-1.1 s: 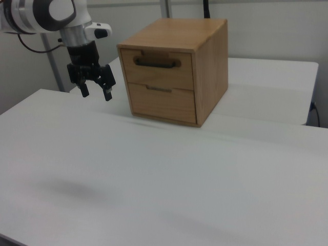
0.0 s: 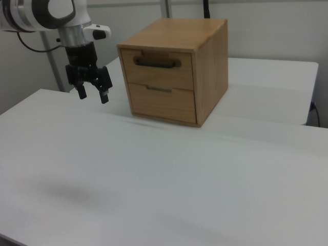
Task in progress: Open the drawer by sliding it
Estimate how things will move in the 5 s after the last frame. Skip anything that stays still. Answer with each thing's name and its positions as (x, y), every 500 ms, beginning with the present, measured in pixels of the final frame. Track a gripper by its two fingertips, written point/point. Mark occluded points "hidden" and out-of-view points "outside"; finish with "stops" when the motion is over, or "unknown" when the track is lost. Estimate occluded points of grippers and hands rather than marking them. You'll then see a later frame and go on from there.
wooden drawer with black handle: (158, 69) (158, 69) (158, 69) (158, 69) (158, 69) (158, 69) (158, 69) (157, 70) (156, 71) (149, 79) (145, 83)
gripper: (106, 102)/(86, 98) (107, 105)/(97, 97) (115, 98)/(118, 83) (129, 86)/(137, 66) (142, 80)/(148, 59) (149, 73)/(153, 57) (152, 68)/(154, 62) (153, 67)/(154, 63) (151, 68)/(152, 64) (138, 79)/(139, 75) (128, 87)/(130, 84)

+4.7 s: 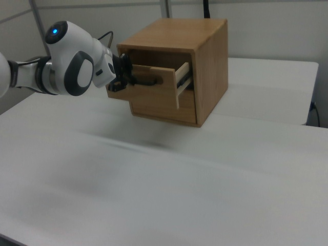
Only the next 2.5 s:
gripper: (133, 83)/(134, 79) (127, 88)/(129, 85) (116, 89)/(127, 71) (99, 88)/(108, 70) (98, 105)/(89, 95) (105, 102)/(84, 100)

